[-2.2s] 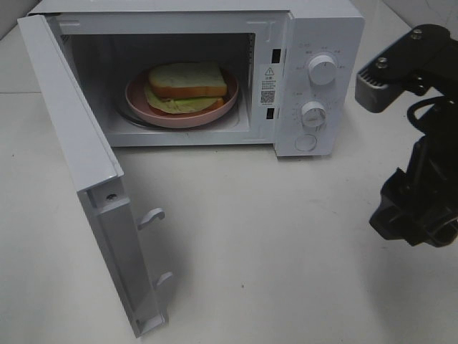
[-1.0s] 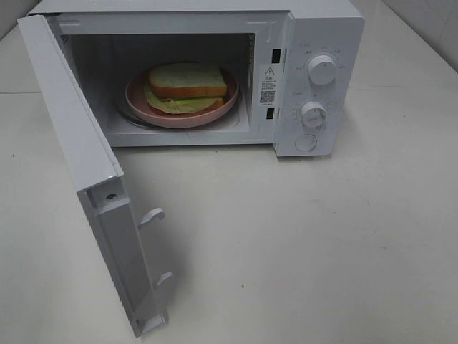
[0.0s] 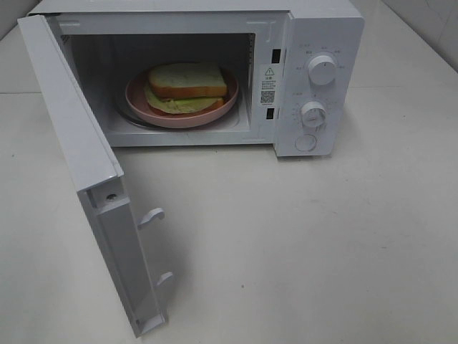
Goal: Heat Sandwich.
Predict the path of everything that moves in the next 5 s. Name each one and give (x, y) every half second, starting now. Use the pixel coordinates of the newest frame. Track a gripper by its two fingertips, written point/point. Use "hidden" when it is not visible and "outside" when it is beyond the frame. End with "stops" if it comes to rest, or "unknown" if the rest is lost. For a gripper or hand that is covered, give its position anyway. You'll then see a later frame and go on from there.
white microwave door: (92, 171) (92, 171) (92, 171) (92, 171) (92, 171) (92, 171) (92, 171) (92, 171) (92, 171) (92, 171) (117, 155)

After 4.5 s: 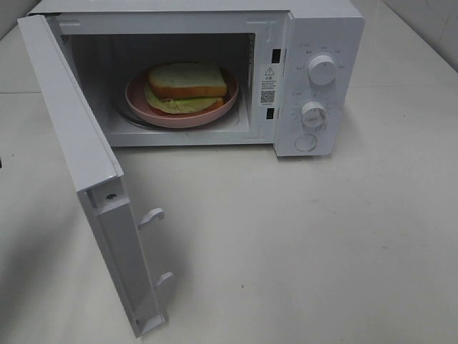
white microwave door: (92, 171) (117, 155) (143, 140) (154, 117) (165, 94) (165, 92) (164, 89) stops
left gripper: outside outside (87, 105)/(92, 110) (137, 92)/(142, 97) (188, 80)/(193, 84) (220, 66)/(227, 70) (240, 64)/(246, 68) (240, 65)/(246, 69) (236, 66)/(242, 70) (237, 82)/(244, 88) (241, 120)/(249, 127)

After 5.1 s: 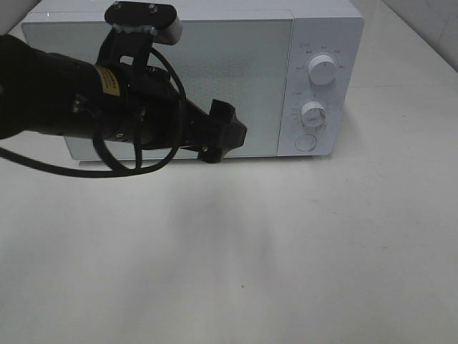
left gripper: (237, 127)/(245, 134) (134, 127)/(140, 134) (59, 128)/(63, 134) outside outside outside outside outside outside outside outside

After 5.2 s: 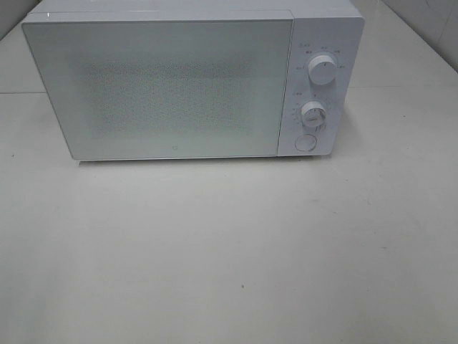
right gripper: outside outside outside outside (421, 79)/(447, 72) (387, 91)/(421, 89) (360, 104)/(399, 105) (343, 115)/(383, 117) (325, 127)/(368, 129) (311, 127)/(355, 128) (298, 119)/(344, 120)

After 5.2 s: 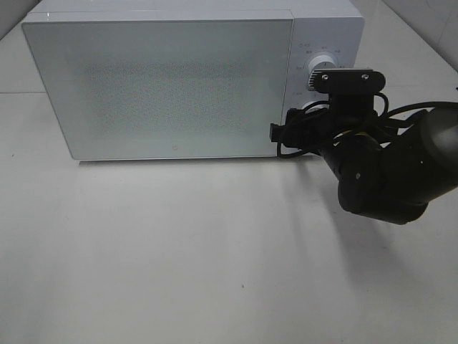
right gripper: (293, 116)/(339, 117) (294, 113)/(330, 113) (301, 113)/(326, 113) (301, 111)/(325, 116) (304, 106)/(323, 121) (309, 103)/(317, 126) (315, 102)/(311, 126) (317, 101)/(310, 126) (318, 101)/(309, 126) (318, 87)/(304, 140) (314, 85)/(306, 138)

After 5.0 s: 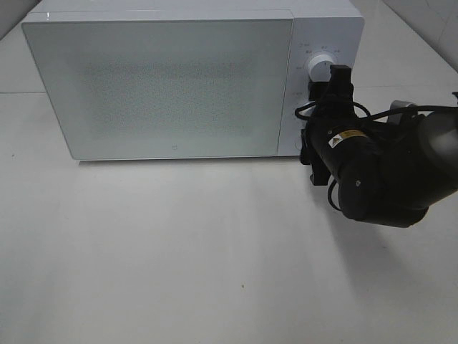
right gripper: (314, 85)/(306, 138) (287, 110)/(305, 158) (279, 153)/(291, 160) (307, 183)/(312, 164) (380, 188)/(389, 179) outside outside outside outside outside outside

